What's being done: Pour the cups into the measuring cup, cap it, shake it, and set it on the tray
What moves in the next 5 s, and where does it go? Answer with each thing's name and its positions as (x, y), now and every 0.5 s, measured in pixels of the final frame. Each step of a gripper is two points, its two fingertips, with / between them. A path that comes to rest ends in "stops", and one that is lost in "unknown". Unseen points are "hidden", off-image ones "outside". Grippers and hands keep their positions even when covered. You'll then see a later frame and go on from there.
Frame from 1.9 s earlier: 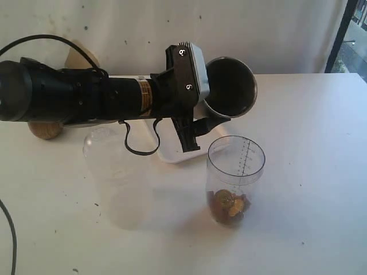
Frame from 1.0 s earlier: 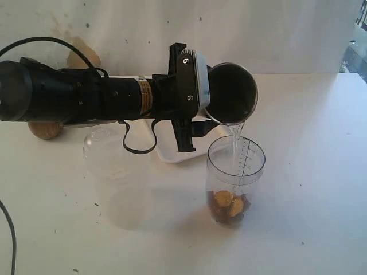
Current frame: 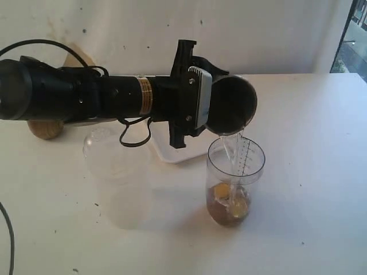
steel cup: (228, 101) (227, 103) (227, 104) (227, 103) (229, 99) (186, 64) (136, 36) (71, 43) (75, 78) (83, 96) (82, 95)
robot's left gripper: (227, 74)/(222, 116) (229, 74)/(221, 115) (230, 74)/(220, 114) (230, 73)/(220, 113) (228, 71)/(223, 114) (192, 50)/(223, 66) (130, 30)/(163, 36) (60, 48)/(92, 51) (73, 88)/(101, 93) (80, 98)/(107, 103) (85, 100)/(111, 105)

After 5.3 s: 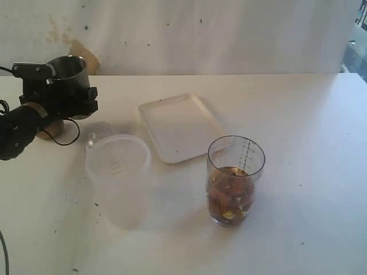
steel cup: (71, 87) (76, 90) (77, 91) (74, 90) (76, 99) (75, 99) (73, 100) (72, 107) stops
wooden cup: (44, 119) (44, 119) (44, 120) (43, 121) (40, 122) hidden hidden hidden (13, 129) stops
robot's left gripper: (70, 88)/(98, 91) (75, 93)/(102, 95) (73, 94)/(101, 98) (66, 81)/(95, 86) (77, 103)/(104, 104) (69, 99)/(96, 102) (64, 106)/(92, 106) (64, 111)/(96, 112) (54, 92)/(95, 95) (36, 52)/(67, 54) outside/(15, 80)

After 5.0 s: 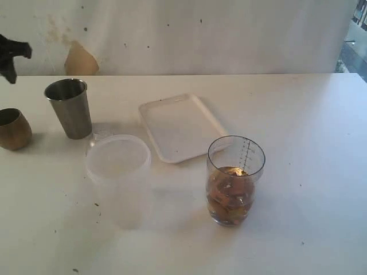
wooden cup: (13, 129) (13, 129) (12, 130) (9, 134) (1, 131) (4, 118) (4, 120) (5, 124) (5, 127) (3, 135) (25, 166)
robot's left gripper: outside/(15, 80) (1, 122)/(21, 127) (1, 134)/(7, 137) (1, 136)/(1, 136) outside/(3, 117) outside/(12, 136) outside/(14, 138) outside/(19, 109) (11, 132)/(28, 135) (10, 139)/(15, 140) (38, 170)/(47, 173)

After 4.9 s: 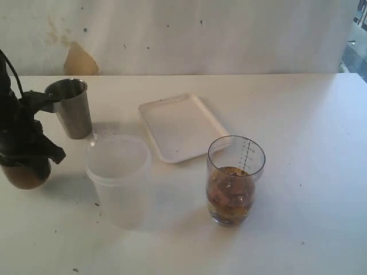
robot's left gripper: (42, 174)/(47, 176) (25, 157)/(56, 170) (27, 98)/(63, 109) (39, 86)/(74, 101) (73, 151)/(99, 177) (79, 174)/(106, 210) (90, 178)/(112, 217) (84, 108)/(112, 107) (27, 43)/(73, 35) (15, 90)/(67, 86) (74, 115)/(110, 115)

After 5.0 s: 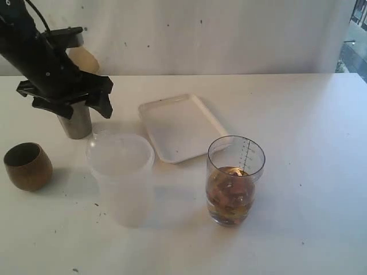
clear domed lid: (107, 147) (107, 147) (107, 147) (108, 147) (108, 147) (109, 147) (110, 148) (103, 121) (126, 104) (191, 125) (229, 140)
robot's left gripper: (75, 115)/(111, 115) (87, 133)/(120, 132) (91, 140)/(124, 139) (93, 134)/(126, 132) (88, 135)/(121, 134) (95, 135)/(121, 133) (98, 138)/(119, 136) (90, 111)/(111, 110) (80, 68)/(103, 68) (196, 111)/(225, 116) (212, 121)/(240, 128)

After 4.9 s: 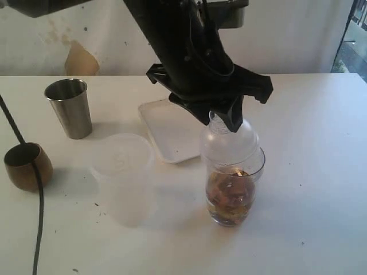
clear domed lid: (229, 140) (232, 140) (237, 146) (238, 146) (240, 146) (241, 147) (241, 147) (242, 149) (243, 150) (243, 151) (239, 152)
robot's left gripper: (212, 120)/(241, 127) (216, 118)/(244, 124) (223, 125)/(251, 131) (224, 125)/(254, 132) (226, 127)/(267, 138) (225, 127)/(265, 138) (220, 105)/(261, 116) (253, 95)/(253, 95) (252, 120)/(252, 120) (252, 123)/(252, 123) (250, 133)/(251, 133)

